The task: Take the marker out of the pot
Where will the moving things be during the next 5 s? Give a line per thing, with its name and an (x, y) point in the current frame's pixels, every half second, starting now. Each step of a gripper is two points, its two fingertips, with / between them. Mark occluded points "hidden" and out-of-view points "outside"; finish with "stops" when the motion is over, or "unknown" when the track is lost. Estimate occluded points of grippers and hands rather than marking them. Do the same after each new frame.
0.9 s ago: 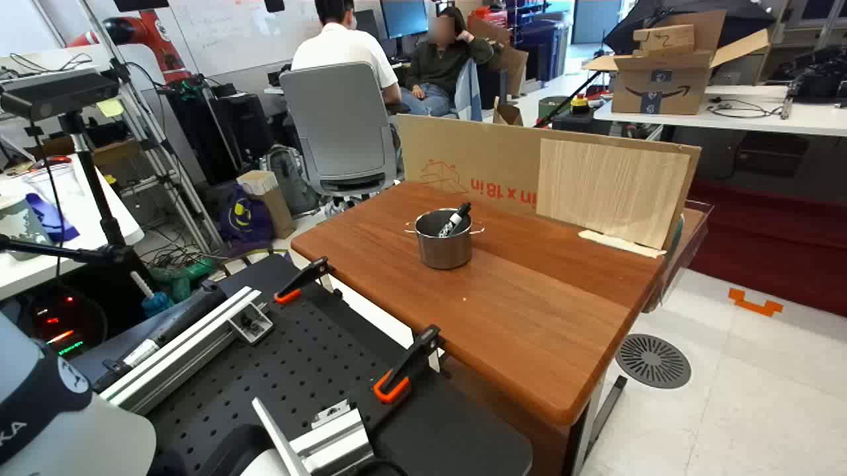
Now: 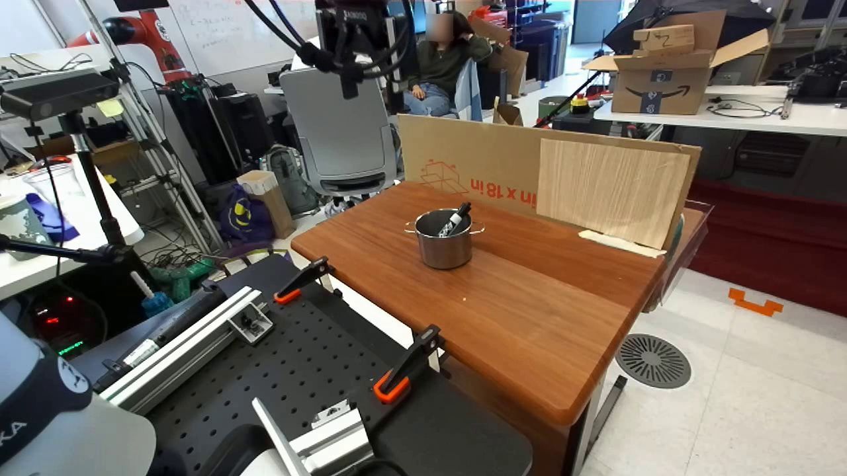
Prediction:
black and white marker: (449, 229) (449, 229) (449, 229) (449, 229) (449, 229) (452, 223) (439, 208) (418, 189) (397, 169) (395, 193) (398, 212)
gripper: (397, 110)/(354, 99) (439, 165)/(402, 146) (464, 194)/(432, 173) (471, 217)/(443, 194) (471, 220)/(455, 205) (468, 214)/(463, 209) (469, 202)/(463, 197) (455, 154)/(448, 150) (417, 145)/(411, 142) (412, 171)/(406, 168) (418, 193)/(413, 191)

